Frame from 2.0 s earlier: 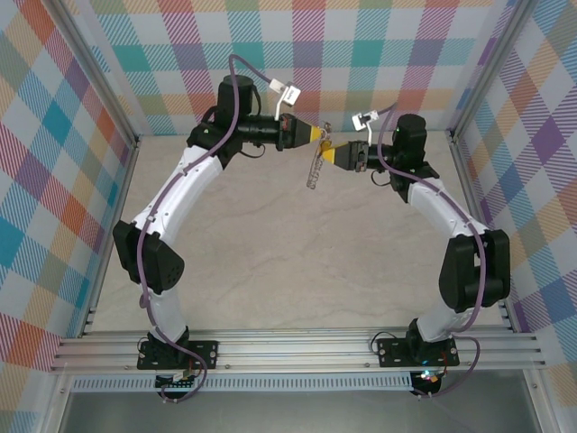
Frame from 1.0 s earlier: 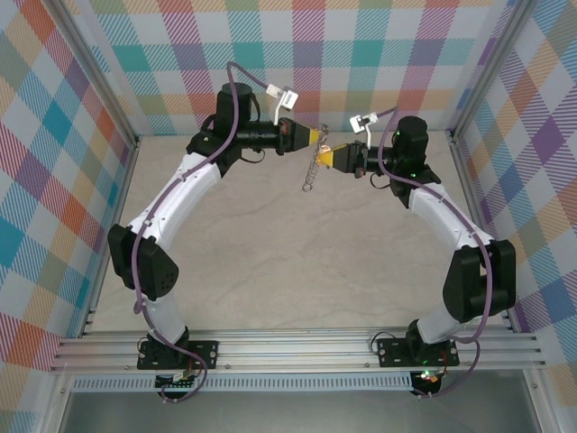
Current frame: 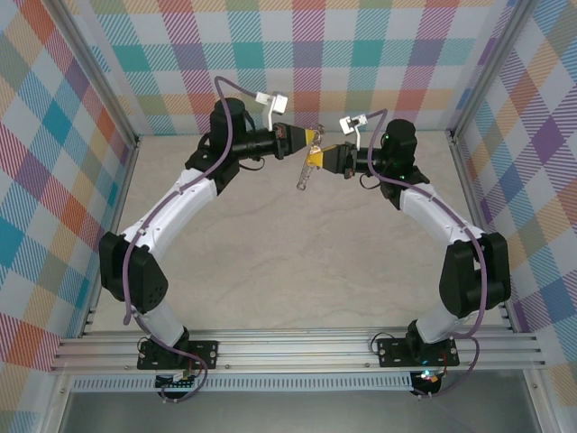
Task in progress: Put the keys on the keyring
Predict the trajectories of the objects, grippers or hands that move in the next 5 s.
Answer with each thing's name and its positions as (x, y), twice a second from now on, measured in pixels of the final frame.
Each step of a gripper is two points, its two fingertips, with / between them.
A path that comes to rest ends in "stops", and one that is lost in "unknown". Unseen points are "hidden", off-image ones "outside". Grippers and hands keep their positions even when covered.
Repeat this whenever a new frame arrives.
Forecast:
metal key holder with rings: (310, 157) (313, 147) (312, 147) (313, 148) (312, 149) (317, 156) (319, 160) (320, 165) stops
yellow-tagged key: (314, 153) (316, 134) (312, 136) (316, 138) (322, 140) (323, 150) (324, 157) stops
robot's left gripper: (314, 134)/(314, 134) (311, 124)/(311, 124) (311, 123)/(311, 123) (312, 124)/(313, 124) (314, 124)/(314, 125) (320, 141)/(320, 141) stops
robot's right gripper: (311, 158)/(311, 158) (316, 166)/(317, 164) (328, 147)/(331, 145) (324, 127)/(326, 126) (317, 163)/(319, 162) (330, 152)/(332, 150) (329, 145)/(331, 143) (329, 145)/(331, 143) (334, 149)/(337, 145) (329, 147)/(331, 145) (328, 144)/(328, 143)

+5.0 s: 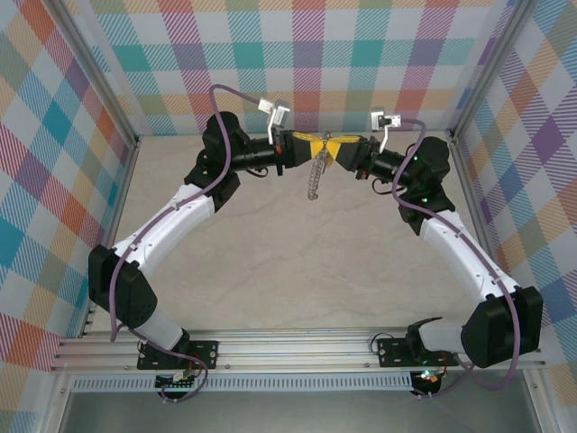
metal key holder with rings: (319, 165) (320, 174) (319, 181) (318, 177) (316, 181) (320, 187) (318, 186) (313, 180) (319, 171) (325, 163) (327, 160)
yellow-tagged key: (327, 160) (327, 161) (327, 162) (325, 162) (323, 165) (323, 164) (323, 167) (324, 165) (329, 156) (335, 148) (336, 144)
robot's left gripper: (323, 144)/(323, 144) (321, 143)/(322, 144) (311, 127)/(313, 136) (313, 143)/(315, 150) (316, 145)/(317, 151) (318, 149)/(318, 150) (319, 149)/(319, 151) (319, 150)/(319, 150) (330, 151)/(330, 152) (330, 135)/(330, 135) (332, 127)/(332, 128)
robot's right gripper: (328, 144)/(329, 142) (327, 143)/(327, 143) (323, 145)/(323, 145) (322, 148)/(322, 148) (322, 148)/(322, 148) (321, 148)/(321, 148) (321, 147)/(321, 147) (321, 146)/(321, 146) (331, 136)/(333, 131) (348, 141)/(351, 136) (346, 147)/(347, 140)

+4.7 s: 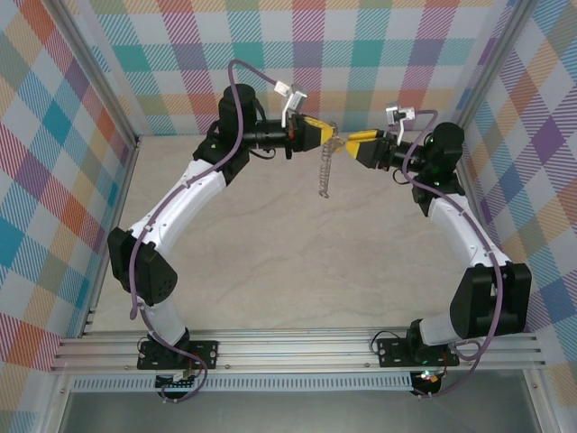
metal key holder with rings: (327, 160) (326, 161) (326, 162) (324, 158) (325, 154) (326, 154) (320, 154) (319, 152) stops
yellow-tagged key: (337, 144) (336, 144) (335, 143) (334, 143) (333, 141) (330, 141) (327, 140) (326, 138) (324, 136) stops
robot's left gripper: (331, 131)/(331, 131) (332, 127)/(332, 127) (332, 126)/(332, 126) (331, 124)/(331, 125) (329, 121)/(330, 121) (329, 122)/(329, 122) (327, 122)/(327, 122) (321, 120)/(321, 120) (319, 114)/(319, 114) stops
robot's right gripper: (348, 144)/(350, 139) (344, 149)/(344, 142) (337, 146)/(337, 141) (336, 144)/(336, 144) (334, 146)/(334, 146) (324, 148)/(324, 148) (322, 154)/(323, 150) (340, 147)/(343, 144) (340, 124)/(342, 122) (338, 120)/(339, 117) (330, 124)/(331, 120)

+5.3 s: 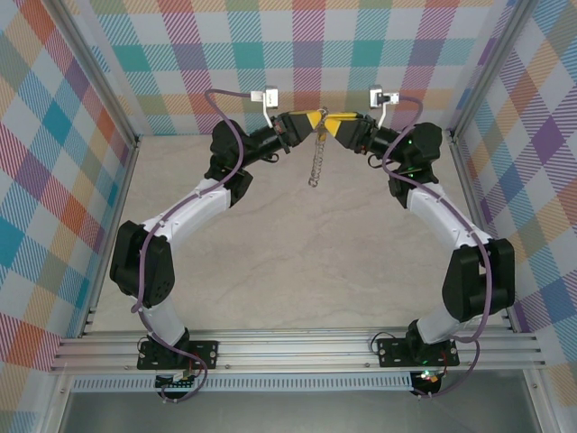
metal key holder with rings: (319, 147) (319, 148) (320, 149) (318, 150) (316, 151) (317, 152) (317, 156) (313, 162) (313, 166) stops
yellow-tagged key: (322, 134) (323, 134) (324, 135) (323, 135) (322, 135) (323, 136) (321, 141) (319, 150) stops
robot's left gripper: (319, 114)/(319, 114) (319, 114)/(319, 114) (320, 115)/(320, 115) (320, 116)/(320, 116) (320, 116)/(320, 116) (320, 117)/(321, 117) (317, 120)/(319, 121) (311, 119)/(316, 123) (309, 130)/(313, 134) (312, 127)/(315, 132) (317, 131)/(320, 136)
robot's right gripper: (327, 122)/(328, 118) (326, 120)/(327, 117) (326, 117)/(326, 115) (324, 116)/(324, 116) (323, 116)/(323, 116) (323, 117)/(323, 117) (322, 122)/(322, 122) (320, 132)/(320, 132) stops

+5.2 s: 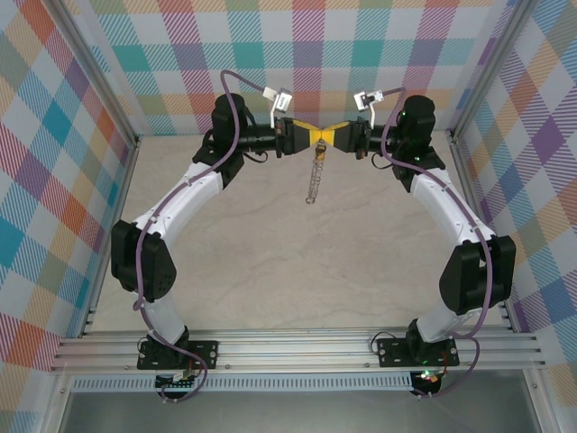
metal key holder with rings: (316, 170) (317, 167) (317, 166) (318, 165) (319, 165) (320, 161) stops
yellow-tagged key: (320, 153) (321, 152) (320, 151) (324, 149) (323, 150) (322, 147) (322, 141) (324, 143) stops
robot's right gripper: (322, 135)/(322, 135) (324, 134)/(324, 134) (324, 132)/(324, 130) (339, 124)/(343, 118) (345, 136)/(352, 133) (343, 154)/(348, 151) (339, 156)/(343, 152) (329, 146)/(332, 140) (325, 147)/(327, 143) (325, 146)/(325, 144) (326, 149)/(326, 149)

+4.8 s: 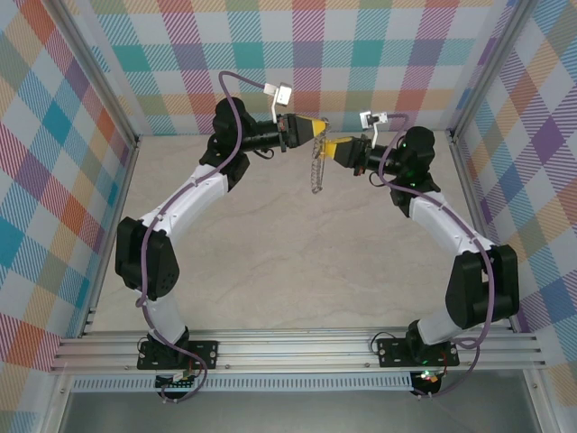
metal key holder with rings: (319, 156) (324, 158) (325, 163) (320, 162) (322, 166) stops
robot's left gripper: (325, 125)/(325, 125) (325, 127)/(325, 127) (324, 128)/(324, 128) (324, 133)/(324, 133) (323, 132)/(323, 132) (322, 134)/(323, 134) (322, 135)/(322, 135) (322, 136)/(323, 136) stops
robot's right gripper: (324, 147)/(324, 147) (327, 149)/(327, 149) (331, 149)/(331, 149) (335, 144)/(335, 144) (336, 140)/(336, 140) (336, 138)/(337, 138) (338, 140)/(338, 140) (338, 140)/(338, 140) (333, 136)/(333, 136) (336, 146)/(336, 146) (336, 142)/(336, 142)

